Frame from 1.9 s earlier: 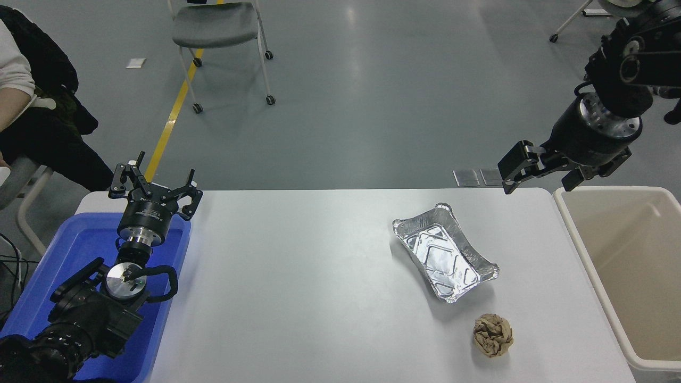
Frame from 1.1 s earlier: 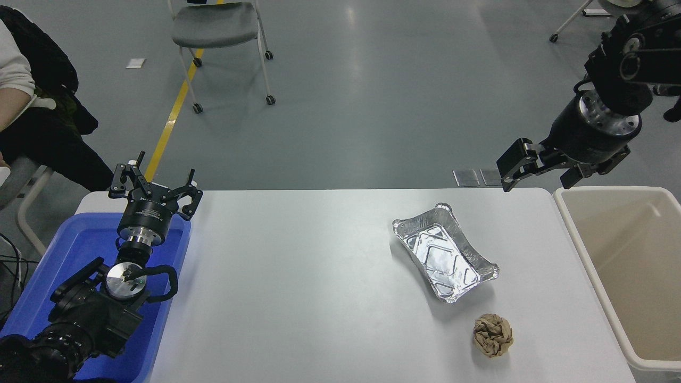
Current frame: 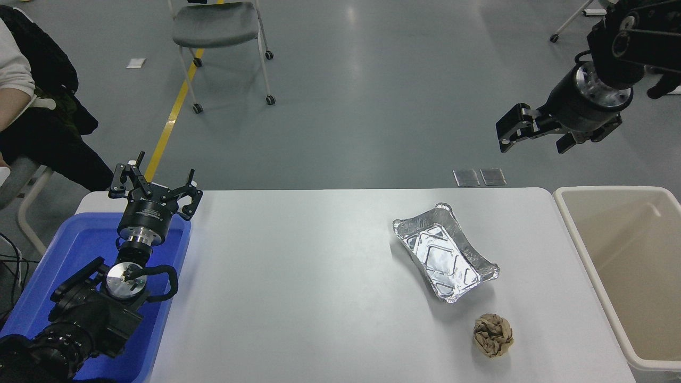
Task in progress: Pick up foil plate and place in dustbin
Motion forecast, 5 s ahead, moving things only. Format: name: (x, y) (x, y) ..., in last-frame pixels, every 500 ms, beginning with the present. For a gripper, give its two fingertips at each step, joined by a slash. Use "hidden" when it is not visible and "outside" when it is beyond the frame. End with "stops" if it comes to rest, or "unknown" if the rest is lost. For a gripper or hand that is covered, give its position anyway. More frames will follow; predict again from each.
foil tray: (444, 253) (444, 253) (444, 253) (444, 253) (444, 253) (444, 253) (444, 253) (442, 244) (448, 222) (486, 183) (522, 124)
robot's right gripper: (507, 145)/(560, 146) (490, 151)/(541, 152) (447, 190)/(490, 187) (442, 205)/(483, 203) (446, 229)/(484, 222) (454, 245)/(490, 236) (466, 246)/(476, 243) (470, 248)/(470, 248) (468, 236)/(468, 236) (524, 182)/(524, 182) (560, 138)/(560, 138)

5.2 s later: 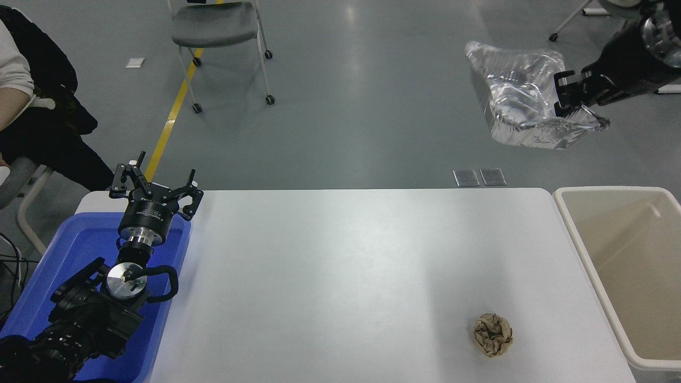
foil tray: (530, 97) (534, 82) (582, 104) (658, 153) (676, 214) (671, 256) (656, 277) (630, 305) hidden hidden hidden
robot's right gripper: (563, 112)/(563, 112) (562, 88)/(562, 88) (628, 116)/(628, 116) outside outside outside outside outside outside outside (571, 63)/(620, 80)

